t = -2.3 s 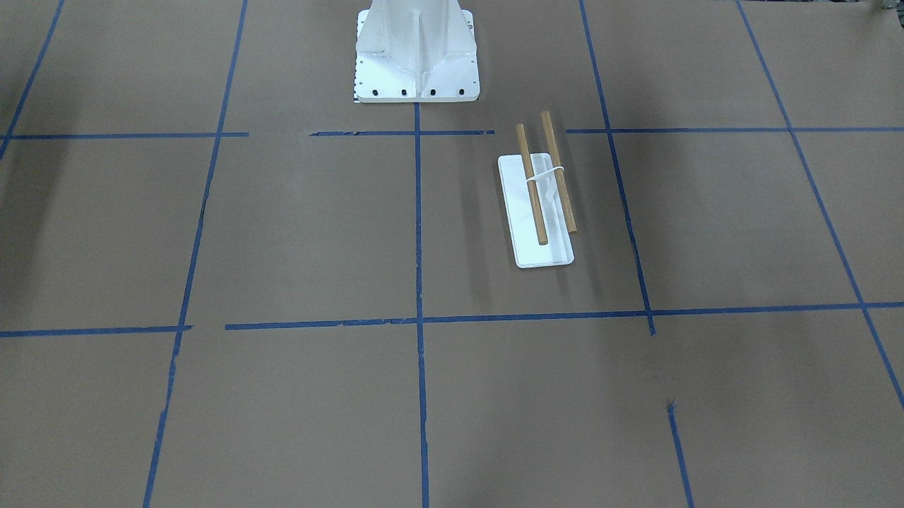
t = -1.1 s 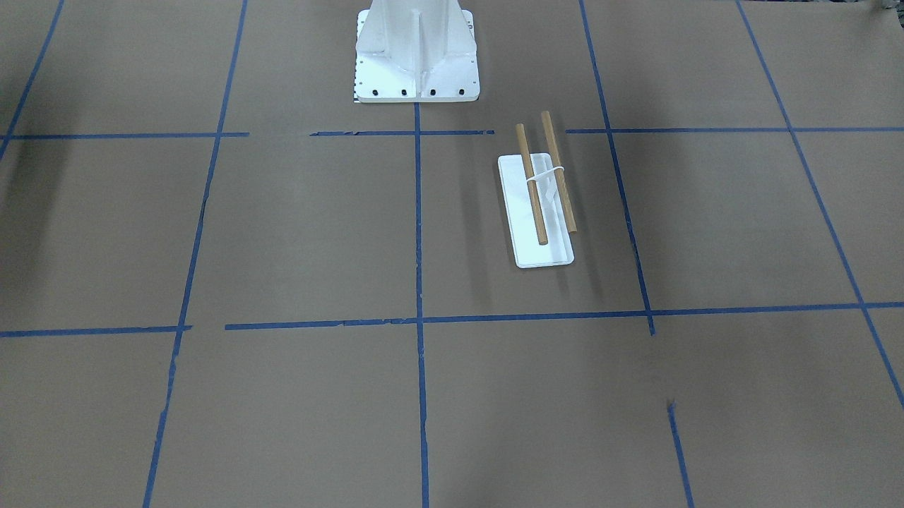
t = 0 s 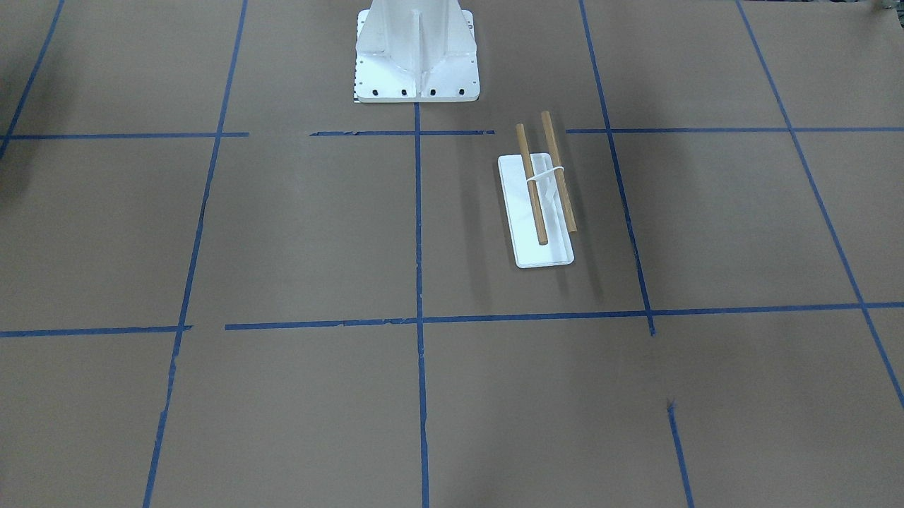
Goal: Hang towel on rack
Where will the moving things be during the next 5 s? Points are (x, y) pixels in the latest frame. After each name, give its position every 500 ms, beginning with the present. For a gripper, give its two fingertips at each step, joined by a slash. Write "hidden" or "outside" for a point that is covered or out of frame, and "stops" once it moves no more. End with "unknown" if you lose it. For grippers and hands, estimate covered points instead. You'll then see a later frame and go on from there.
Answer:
purple towel: hidden hidden hidden hidden hidden hidden hidden hidden (155, 221) (271, 213) (340, 195)
robot's left gripper: outside outside outside outside outside outside outside outside (860, 224)/(796, 185) (714, 212)/(662, 183) (568, 191)/(529, 186)
robot's right gripper: outside outside outside outside outside outside outside outside (79, 162)/(78, 163) (228, 144)/(227, 145) (321, 120)/(320, 121)

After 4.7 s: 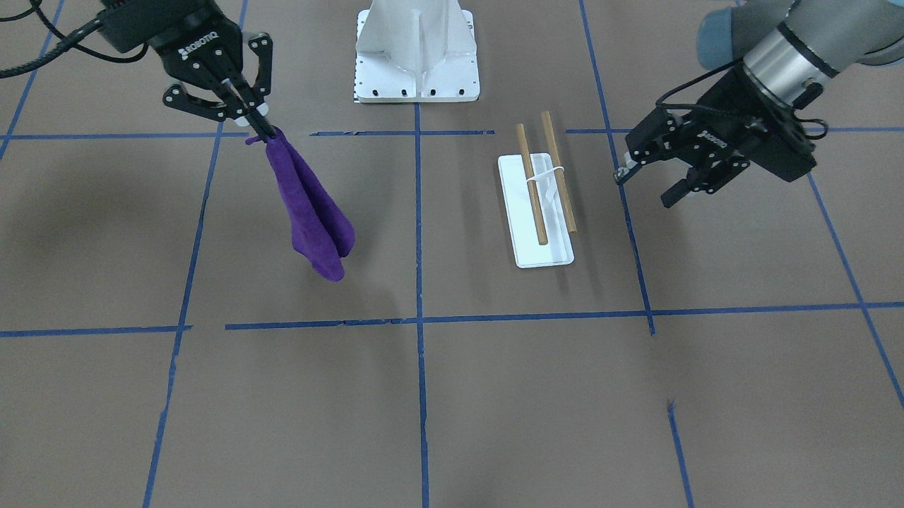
purple towel: (311, 210) (356, 187) (371, 178) (383, 172) (390, 171) (394, 175) (400, 178) (440, 177) (480, 176) (520, 175) (529, 178)
robot's left gripper: (665, 204)/(619, 181) (529, 185)/(490, 187) (436, 177)/(397, 188) (409, 175)/(373, 185) (394, 172)/(377, 177) (386, 176)/(385, 177) (402, 163)/(401, 163) (452, 139)/(451, 139) (513, 142)/(512, 141) (570, 156)/(569, 155) (610, 180)/(608, 179)
robot's right gripper: (270, 137)/(268, 138) (336, 114)/(335, 115) (360, 103)/(359, 104) (372, 93)/(371, 93) (373, 91)/(372, 91) (372, 90)/(371, 91) (370, 88)/(348, 104) (318, 120)/(260, 149) (229, 172)/(165, 194) (115, 189)/(46, 214) (64, 199)/outside

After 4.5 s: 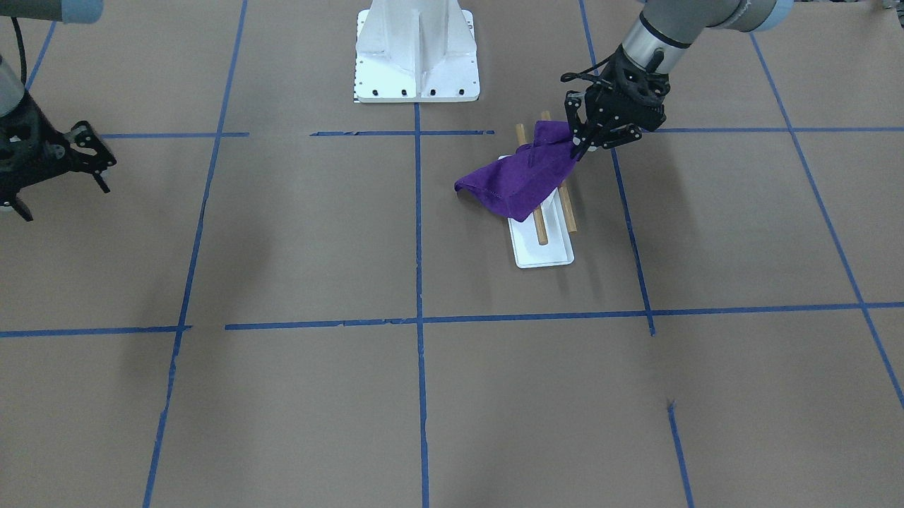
purple towel: (523, 175) (530, 178) (537, 182) stops
robot's left gripper: (573, 157)/(572, 157) (612, 182)/(610, 181) (626, 195)/(615, 190) (670, 198)/(624, 174) (786, 205)/(732, 186) outside/(872, 183) outside outside stops
robot's right gripper: (109, 190)/(40, 215) (64, 199)/outside (51, 199)/outside outside outside outside outside outside stops

